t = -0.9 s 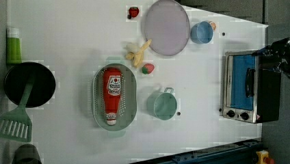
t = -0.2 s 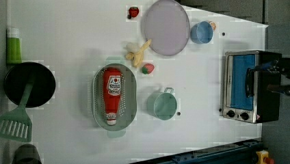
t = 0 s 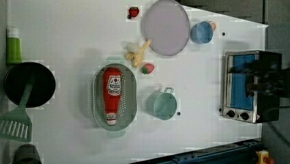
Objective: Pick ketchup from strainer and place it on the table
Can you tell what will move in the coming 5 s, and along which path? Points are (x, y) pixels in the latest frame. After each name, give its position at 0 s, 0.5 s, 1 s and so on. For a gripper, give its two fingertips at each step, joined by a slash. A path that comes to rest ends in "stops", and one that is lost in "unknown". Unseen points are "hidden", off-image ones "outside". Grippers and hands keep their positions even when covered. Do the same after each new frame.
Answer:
red ketchup bottle: (112, 94) (112, 94) (112, 94) (111, 94) (111, 94) (113, 93) (125, 90) (136, 88) (175, 69) (214, 50) (230, 54)
black robot gripper: (229, 71)/(246, 87) (152, 97)/(171, 101) (109, 115)/(128, 118) (106, 109)/(124, 110) (104, 102)/(121, 103) (104, 95)/(121, 96) (114, 91)/(133, 93) (125, 87)/(145, 89) (165, 66)/(183, 72) (206, 46)/(222, 55) (221, 52)/(237, 59)

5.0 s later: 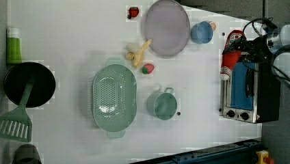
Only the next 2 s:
red ketchup bottle: (232, 53) (207, 62) (189, 82) (186, 86) (186, 87)
black robot gripper: (223, 51)/(239, 58) (200, 62)/(214, 67) (183, 81)/(195, 86) (186, 75)/(200, 84) (222, 48)/(236, 62)

